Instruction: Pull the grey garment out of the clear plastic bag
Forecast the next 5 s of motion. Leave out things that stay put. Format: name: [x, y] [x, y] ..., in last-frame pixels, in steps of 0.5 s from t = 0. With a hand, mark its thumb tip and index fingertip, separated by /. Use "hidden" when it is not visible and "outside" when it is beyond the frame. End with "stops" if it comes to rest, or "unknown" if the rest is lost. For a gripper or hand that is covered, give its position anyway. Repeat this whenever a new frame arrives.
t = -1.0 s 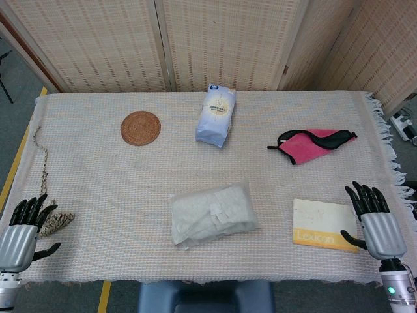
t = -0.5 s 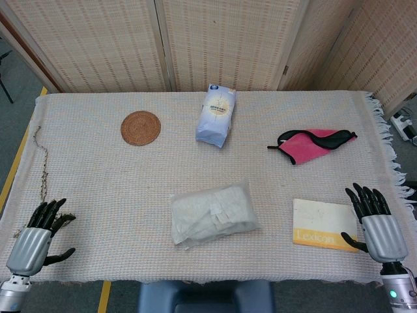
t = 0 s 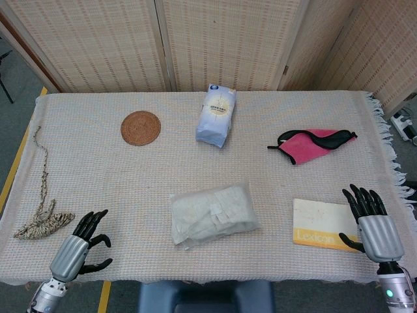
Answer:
left robot hand: [112, 260]/[109, 246] [147, 255]/[147, 248] [165, 249]/[165, 243] [173, 246]/[174, 239] [179, 244]/[180, 237] [180, 243]/[179, 240] [182, 246]/[181, 244] [182, 243]/[181, 240] [181, 241]/[180, 238] stops
right robot hand: [339, 233]/[343, 190] [338, 233]/[340, 189] [337, 234]/[338, 190] [338, 234]/[340, 190] [339, 235]/[341, 190] [338, 235]/[339, 190] [307, 228]/[305, 211] [279, 228]/[279, 218] [264, 230]/[266, 223] [258, 229]/[261, 224] [257, 226]/[259, 222]

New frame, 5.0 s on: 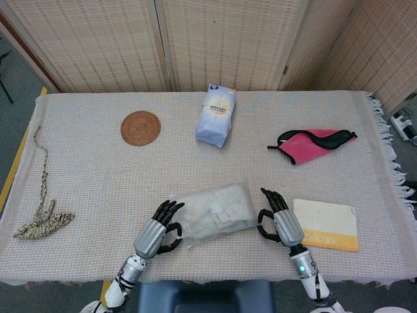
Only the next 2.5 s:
grey garment: [212, 213] [216, 213] [225, 218] [199, 217] [184, 215] [179, 215]
clear plastic bag: [214, 213] [218, 212] [240, 211] [270, 193] [288, 189] [291, 191]
left robot hand: [181, 239]/[180, 236] [177, 234]/[175, 231] [153, 222]/[152, 219] [129, 215]/[127, 211] [114, 210]/[114, 191] [98, 223]/[95, 186]
right robot hand: [257, 226]/[259, 222] [263, 222]/[265, 219] [289, 207]/[291, 203] [319, 198]/[321, 195] [338, 195]/[338, 189] [342, 213]/[344, 185]

